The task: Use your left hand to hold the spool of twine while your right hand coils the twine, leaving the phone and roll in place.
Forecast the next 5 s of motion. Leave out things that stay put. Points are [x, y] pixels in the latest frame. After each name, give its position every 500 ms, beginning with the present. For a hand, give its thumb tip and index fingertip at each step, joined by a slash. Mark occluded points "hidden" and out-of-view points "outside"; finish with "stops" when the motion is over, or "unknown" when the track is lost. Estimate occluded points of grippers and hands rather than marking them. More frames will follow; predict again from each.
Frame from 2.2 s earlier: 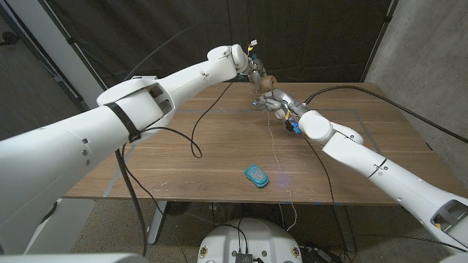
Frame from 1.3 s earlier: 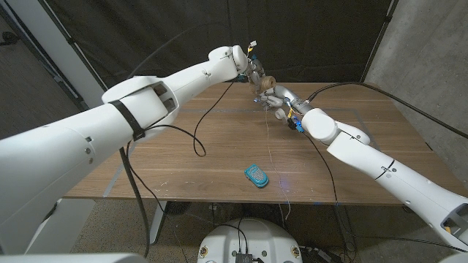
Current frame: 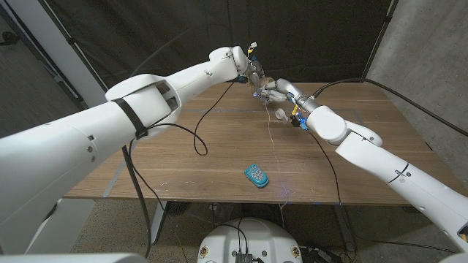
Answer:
spool of brown twine: [265, 85] [265, 86] [266, 87] [267, 88] [268, 88] [268, 88] [269, 90] [271, 93] [271, 94] [272, 96] [274, 98]
left robot hand: [257, 93]/[265, 81] [257, 93]/[265, 82] [257, 94]/[266, 82] [258, 95]/[267, 83] [259, 96]/[268, 84] [260, 96]/[268, 84] [260, 97]/[270, 85] [260, 99]/[271, 88] [260, 100]/[271, 89] [262, 102]/[273, 91] [263, 103]/[275, 93]
right robot hand: [257, 95]/[253, 94] [256, 92]/[252, 91] [256, 89]/[253, 87] [257, 84]/[254, 82] [258, 78]/[255, 77] [259, 76]/[256, 75] [260, 71]/[257, 69] [260, 63]/[257, 61] [259, 58]/[256, 56] [260, 56]/[257, 53] [265, 51]/[262, 49]

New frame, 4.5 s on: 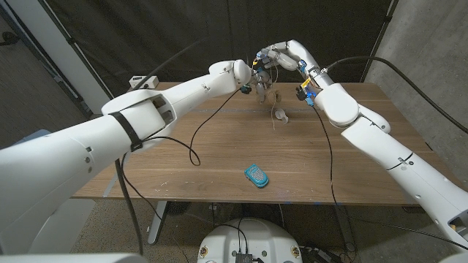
spool of brown twine: [272, 96] [274, 98] [275, 100] [276, 101] [278, 103] [279, 105] [280, 108] stops
left robot hand: [262, 102]/[273, 91] [263, 103]/[275, 93] [264, 105]/[276, 95] [265, 106]/[276, 96] [266, 108]/[278, 98] [266, 109]/[279, 100] [268, 111]/[281, 101] stops
right robot hand: [260, 56]/[257, 53] [265, 51]/[262, 49] [268, 45]/[265, 43] [269, 42]/[266, 39] [270, 40]/[267, 38] [276, 37]/[273, 35] [281, 34]/[278, 31] [284, 32]/[281, 30] [290, 33]/[286, 30] [297, 34]/[293, 31] [301, 36]/[297, 33]

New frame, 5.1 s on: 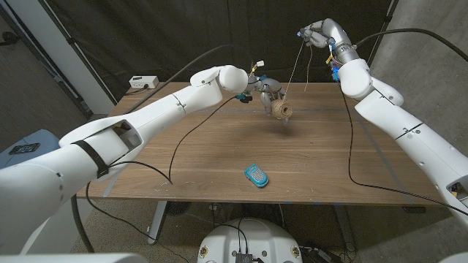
spool of brown twine: [282, 110] [281, 108] [279, 106] [278, 105] [278, 103] [277, 99] [275, 96] [274, 92] [274, 90] [273, 87] [272, 83]
left robot hand: [268, 113]/[284, 102] [267, 111]/[284, 101] [266, 110]/[283, 99] [265, 108]/[282, 98] [265, 107]/[282, 95] [264, 104]/[281, 92] [262, 101]/[280, 88] [261, 97]/[278, 85] [261, 95]/[278, 82] [260, 93]/[277, 79] [259, 89]/[276, 75]
right robot hand: [302, 37]/[298, 34] [304, 39]/[300, 37] [306, 42]/[303, 39] [310, 45]/[306, 42] [312, 49]/[308, 46] [313, 53]/[309, 50] [313, 58]/[308, 55] [312, 62]/[307, 60] [310, 68]/[306, 65] [308, 73]/[304, 70] [306, 77]/[302, 75]

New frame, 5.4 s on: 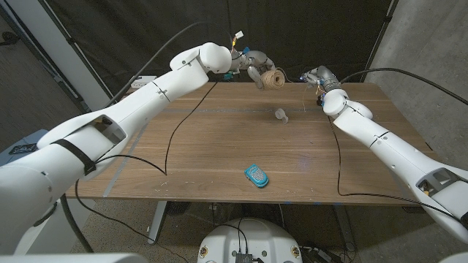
spool of brown twine: [273, 80] [274, 76] [274, 74] [274, 72] [273, 70] [272, 69] [272, 68] [273, 66] [272, 65] [273, 63] [273, 61]
left robot hand: [260, 87]/[276, 72] [261, 84]/[277, 69] [262, 82]/[277, 67] [262, 81]/[276, 65] [261, 79]/[275, 64] [260, 78]/[274, 62] [261, 77]/[274, 61] [261, 76]/[274, 60] [261, 74]/[274, 58] [262, 73]/[275, 56] [262, 71]/[275, 54]
right robot hand: [305, 80]/[301, 78] [303, 84]/[299, 82] [302, 87]/[298, 86] [301, 90]/[296, 88] [298, 93]/[294, 90] [295, 95]/[290, 93] [292, 97]/[288, 95] [289, 99]/[285, 97] [286, 101]/[282, 99] [282, 103]/[279, 101] [279, 104]/[275, 103]

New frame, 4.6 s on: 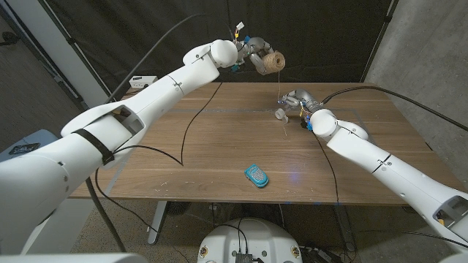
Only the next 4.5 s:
spool of brown twine: [273, 62] [273, 60] [273, 59] [273, 58] [271, 59] [269, 62] [266, 64] [263, 65] stops
left robot hand: [263, 72]/[275, 56] [262, 71]/[275, 54] [262, 69]/[274, 52] [262, 69]/[274, 52] [261, 69]/[273, 52] [258, 71]/[270, 55] [256, 73]/[267, 57] [253, 75]/[263, 59] stops
right robot hand: [282, 104]/[278, 102] [278, 105]/[275, 103] [275, 106]/[272, 104] [274, 108]/[270, 106] [271, 110]/[267, 108] [267, 112]/[263, 110] [261, 116]/[257, 115] [254, 121]/[250, 119] [250, 123]/[246, 121] [249, 123]/[245, 122]

